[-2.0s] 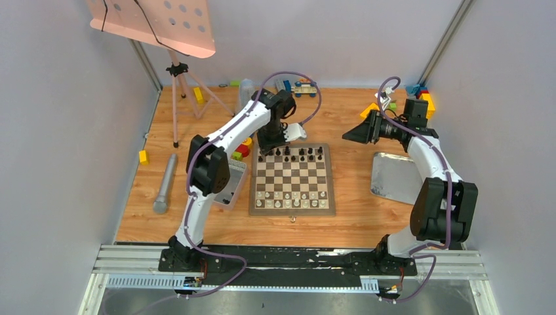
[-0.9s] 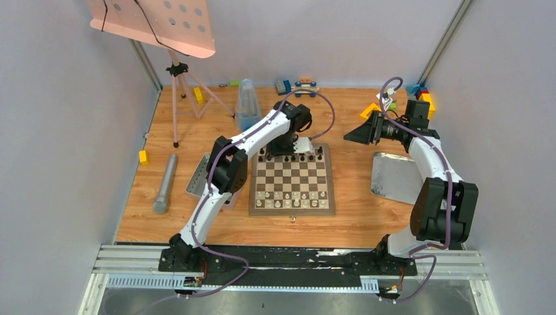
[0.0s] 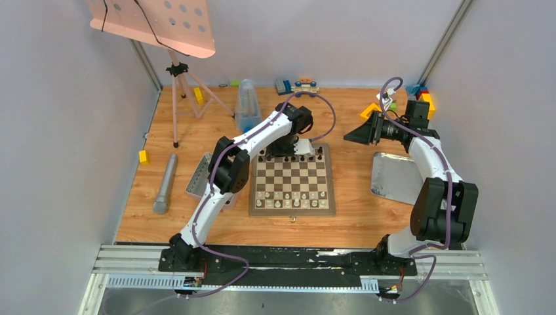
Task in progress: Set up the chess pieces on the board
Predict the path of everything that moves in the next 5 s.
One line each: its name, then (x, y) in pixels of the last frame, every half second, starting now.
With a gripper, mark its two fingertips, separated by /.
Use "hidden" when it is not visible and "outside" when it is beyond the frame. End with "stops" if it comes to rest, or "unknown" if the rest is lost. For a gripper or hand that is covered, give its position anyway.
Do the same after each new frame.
metal tin with pink sides: (217, 181) (217, 181) (217, 181) (217, 181) (217, 181) (217, 181) (217, 181) (217, 182) (217, 187) (208, 190) (208, 190)
black chess pawn: (226, 201) (226, 201) (226, 201) (226, 201) (226, 201) (226, 201) (226, 201) (228, 199) (239, 185) (228, 176) (227, 176)
black chess piece: hidden hidden hidden hidden hidden (232, 193) (232, 193) (234, 193) (242, 188) (233, 181) (232, 180)
robot's left gripper: (268, 158)/(268, 159) (269, 157)/(269, 159) (268, 152)/(268, 158) (231, 149)/(236, 158) (209, 148)/(217, 162) (220, 146)/(225, 160) (220, 148)/(225, 163) (216, 158)/(218, 162) (195, 178)/(195, 178) (181, 188)/(183, 189) (182, 175)/(193, 180)

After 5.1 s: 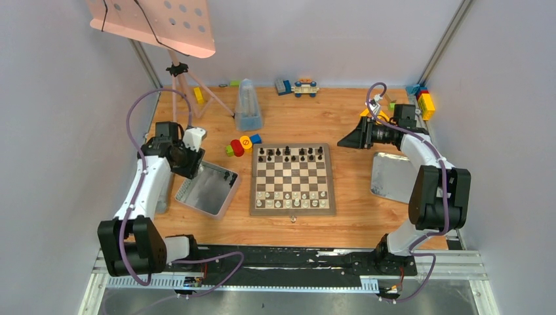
black chess pawn: (227, 176) hidden hidden (230, 174) (230, 174) hidden (264, 156) hidden hidden hidden hidden
robot's left gripper: (187, 170)/(197, 175) (219, 173)/(226, 177) (223, 176)/(228, 178) (226, 172)/(229, 174) (228, 171)/(230, 172) (227, 171)/(227, 172) (243, 159)/(243, 160) (268, 160)/(268, 160) (267, 160)/(267, 160) (267, 160)/(267, 160) (261, 144)/(266, 157)
robot's right gripper: (338, 143)/(341, 143) (337, 143)/(340, 143) (336, 145)/(340, 144) (335, 146)/(339, 146) (335, 146)/(339, 146) (334, 145)/(337, 145) (299, 143)/(302, 138) (273, 153)/(274, 150) (269, 159)/(269, 157) (269, 159)/(269, 158) (279, 148)/(279, 148)

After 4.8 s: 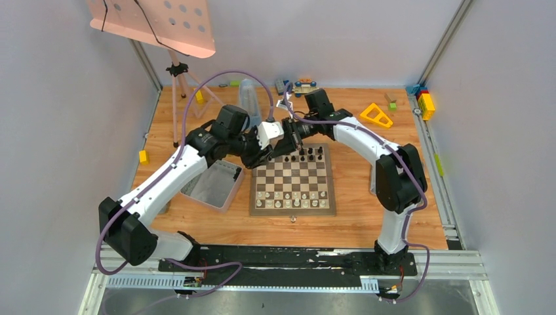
black chess pawn: hidden (281, 145) (282, 144) (282, 143) (282, 142) (281, 142) (277, 145) (268, 154) hidden (277, 157) (277, 158)
robot's left gripper: (264, 152)/(268, 162) (272, 134)/(276, 149) (281, 132)/(283, 144) (282, 134)/(283, 144) (284, 137)/(284, 143) (284, 141)/(284, 141) (277, 147)/(277, 147) (277, 152)/(277, 152) (275, 158)/(275, 158) stops
robot's right gripper: (272, 155)/(272, 154) (284, 144)/(284, 144) (286, 142)/(285, 142) (285, 141)/(285, 141) (285, 140)/(285, 140) (285, 140)/(285, 140) (316, 129)/(317, 129) (340, 136)/(342, 135) stops

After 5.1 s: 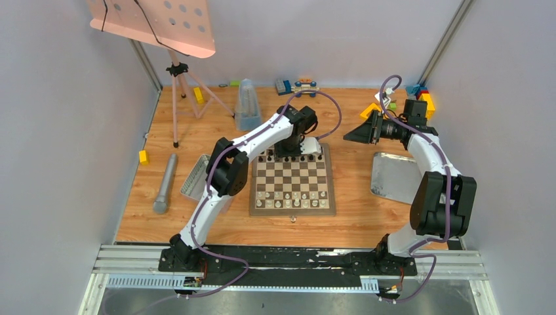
robot's left gripper: (277, 159)/(277, 159) (277, 158)/(277, 160) (277, 158)/(277, 160) (279, 159)/(279, 159) (279, 157)/(279, 160) (273, 151)/(274, 157) (216, 160)/(221, 172) (221, 154)/(223, 167) (222, 164)/(227, 174) (228, 171)/(236, 179) (232, 173)/(237, 178)
robot's right gripper: (344, 136)/(345, 136) (345, 136)/(346, 136) (345, 136)/(346, 136) (345, 137)/(346, 136) (345, 137)/(346, 136) (345, 137)/(346, 137) (342, 138)/(344, 138) (340, 143)/(343, 142) (341, 148)/(345, 148) stops

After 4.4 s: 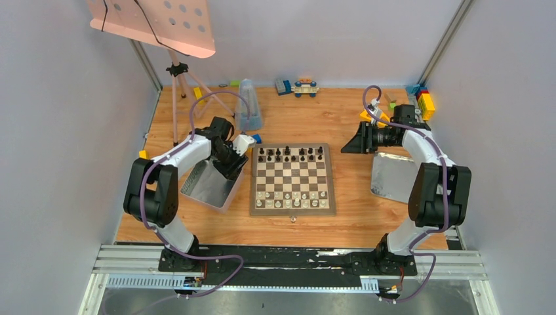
robot's left gripper: (228, 172)/(235, 180) (231, 173)/(238, 179) (234, 174)/(236, 175) (227, 171)/(228, 173) (258, 161)/(259, 163) (267, 162)/(268, 164) (266, 162)/(267, 164) (266, 161)/(267, 163) (263, 146)/(268, 161) (269, 132)/(275, 155) (280, 136)/(283, 152)
robot's right gripper: (342, 150)/(346, 150) (342, 150)/(346, 150) (342, 150)/(345, 150) (325, 138)/(329, 136) (286, 146)/(288, 141) (272, 157)/(274, 151) (270, 159)/(270, 158) (269, 160)/(269, 158) (275, 154)/(275, 153) (289, 142)/(289, 142) (288, 142)/(288, 142)

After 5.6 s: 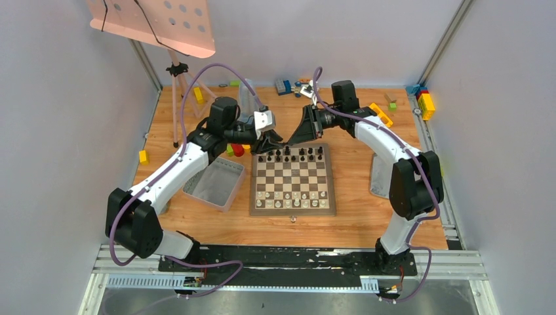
black chess piece: (283, 144) (284, 143) hidden hidden (276, 172) (276, 173) (276, 173) (276, 173) hidden hidden hidden
robot's left gripper: (283, 140)/(284, 147) (284, 145)/(284, 145) (276, 152)/(276, 152) (273, 167)/(273, 167) (275, 170)/(275, 172) (276, 166)/(275, 174) (251, 146)/(253, 159) (195, 136)/(212, 148) (190, 132)/(210, 143) stops
robot's right gripper: (288, 142)/(288, 142) (288, 142)/(288, 142) (316, 135)/(319, 133) (344, 142)/(348, 139) (346, 144)/(350, 141) (346, 144)/(349, 141) (343, 141)/(348, 136) (280, 163)/(286, 153) (271, 176)/(277, 166) (273, 177)/(278, 170) (273, 174)/(275, 171)

